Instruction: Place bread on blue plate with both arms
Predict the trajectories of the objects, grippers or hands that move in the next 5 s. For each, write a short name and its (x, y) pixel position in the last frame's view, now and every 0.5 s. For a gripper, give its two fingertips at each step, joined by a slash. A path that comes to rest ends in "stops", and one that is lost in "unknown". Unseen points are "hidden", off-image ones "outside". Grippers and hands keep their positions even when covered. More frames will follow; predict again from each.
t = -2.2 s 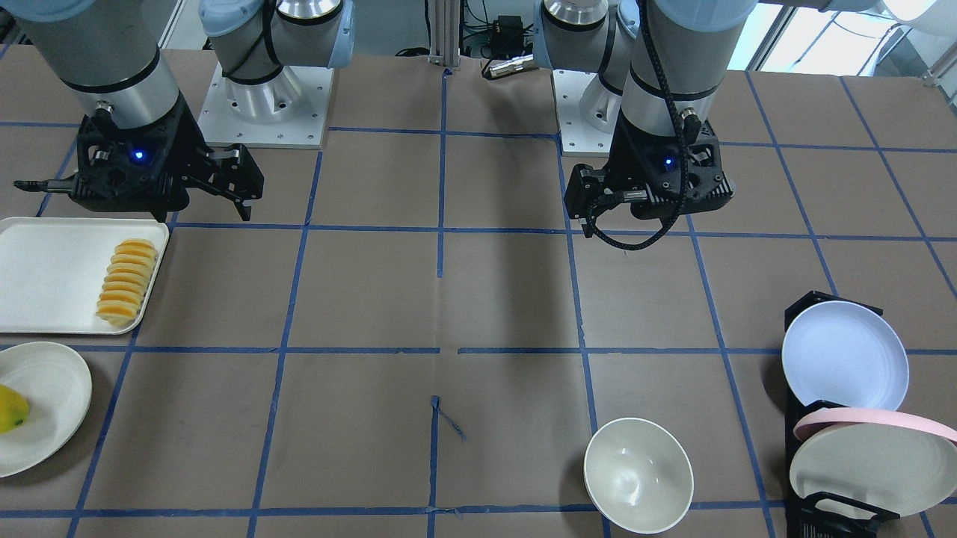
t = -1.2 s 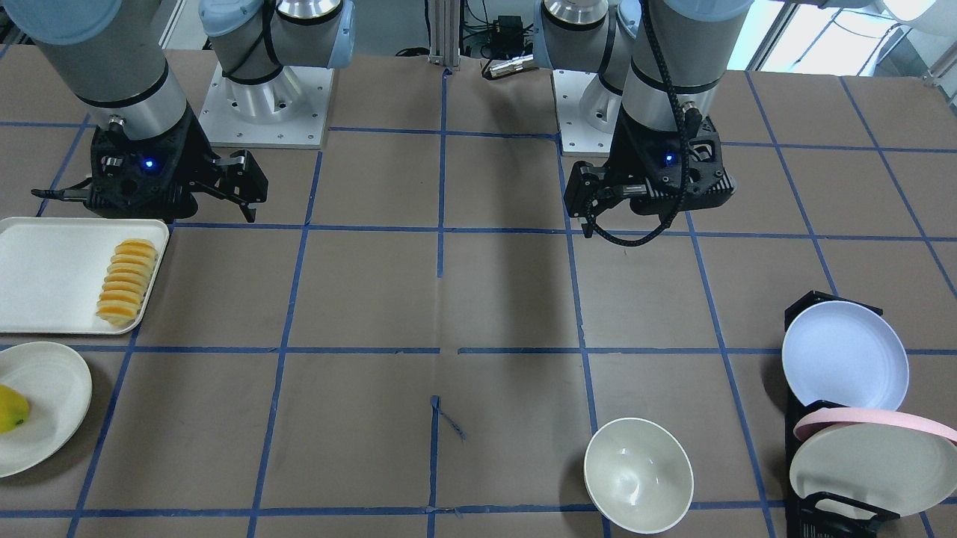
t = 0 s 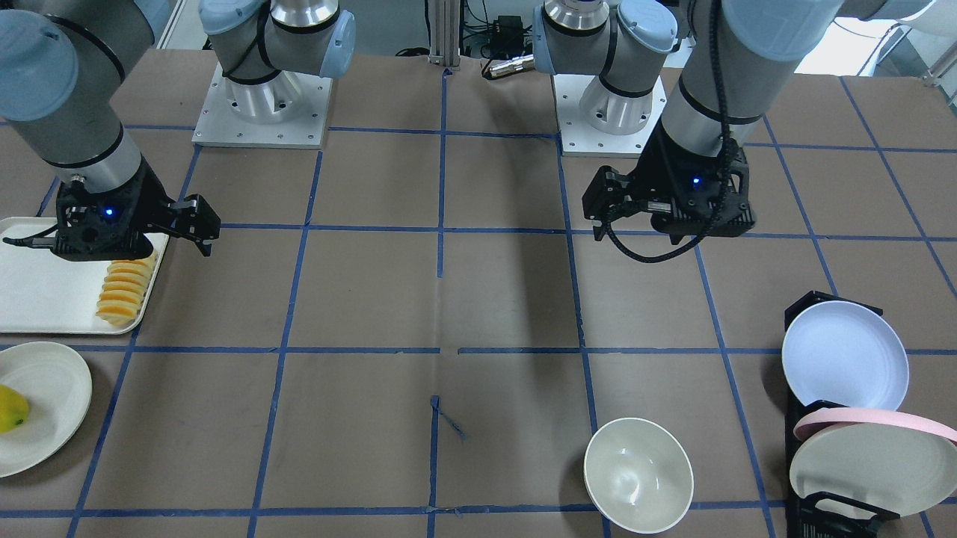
sliced yellow bread loaf: (127, 281) (127, 281) (127, 281) (127, 281) (127, 281) (127, 281) (126, 282) (124, 284) (121, 285) (99, 285) (76, 285)
blue plate: (845, 357) (845, 357) (845, 357) (845, 357) (845, 357) (845, 357) (843, 355) (838, 351) (833, 347) (769, 332) (702, 316)
robot's left gripper: (672, 240)/(603, 236) (808, 240)/(753, 256) (859, 252)/(816, 273) (874, 262)/(839, 286) (896, 272)/(864, 300) (907, 305)/(881, 334) (890, 322)/(871, 345) (873, 328)/(872, 329) (870, 318)/(870, 318) (855, 293)/(855, 293) (777, 290)/(777, 290)
robot's right gripper: (209, 250)/(141, 253) (212, 262)/(150, 265) (203, 261)/(143, 264) (169, 258)/(110, 262) (154, 267)/(98, 273) (155, 267)/(100, 274) (156, 270)/(101, 278) (154, 274)/(100, 282) (144, 279)/(109, 284) (115, 285)/(107, 286) (89, 283)/(81, 285)

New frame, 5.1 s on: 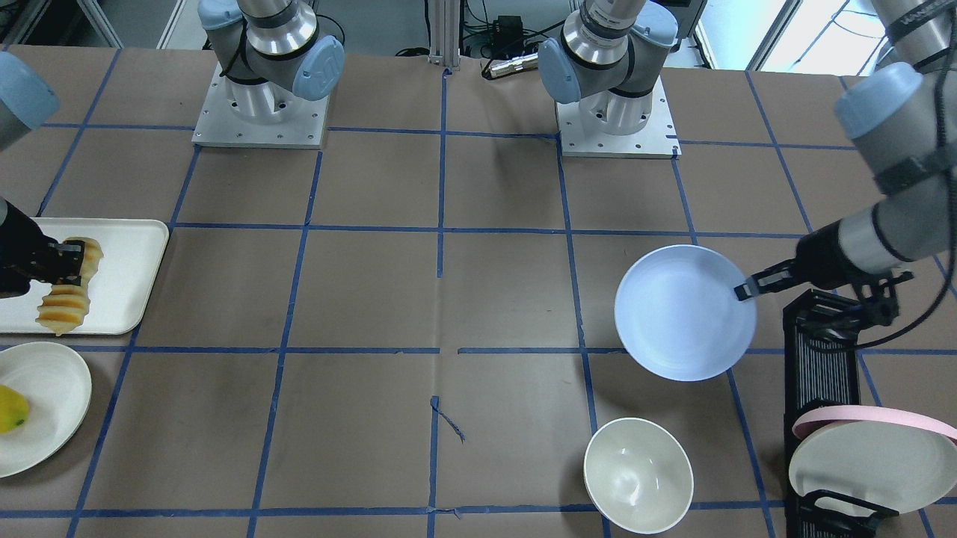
sliced yellow bread loaf: (70, 285) (103, 294) (136, 302) (200, 314) (295, 329) (389, 344) (416, 350) stops
blue plate: (685, 312) (584, 333) (483, 353) (434, 364) stops
robot's left gripper: (742, 294)/(742, 294) (599, 319)/(599, 319) (509, 345)/(509, 345) (496, 351)/(487, 352) (561, 337)/(508, 345) (635, 250)/(567, 257) (651, 215)/(581, 220) (628, 230)/(557, 230) stops
robot's right gripper: (81, 282)/(73, 284) (76, 286)/(68, 287) (119, 299)/(111, 300) (218, 306)/(210, 307) (328, 317)/(321, 317) (407, 338)/(401, 339) (421, 345)/(414, 346) (431, 345)/(403, 346) (435, 347)/(378, 350) (357, 333)/(287, 338) (274, 241)/(195, 248)

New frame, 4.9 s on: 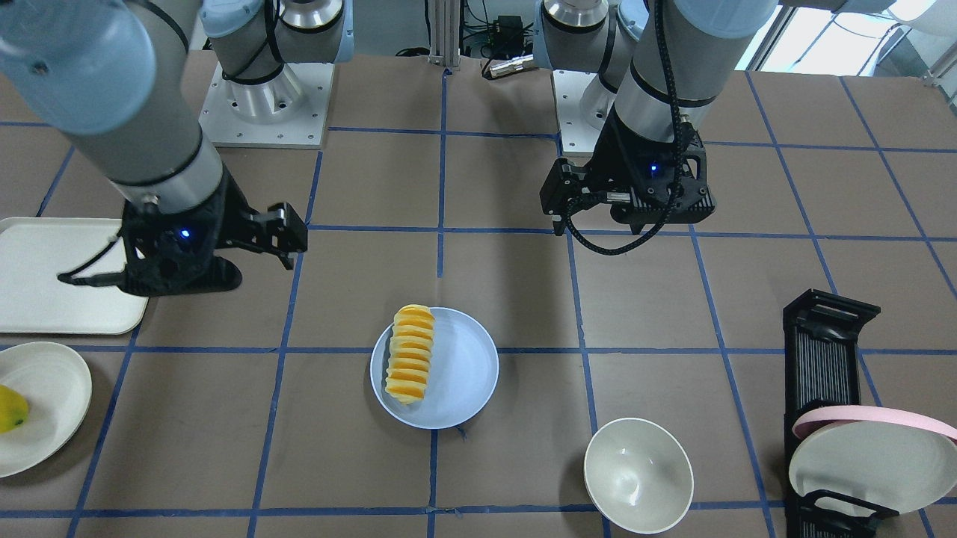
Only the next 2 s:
robot's right gripper: (291, 266)/(213, 271) (264, 215)/(185, 222) (268, 198)/(188, 204) stops

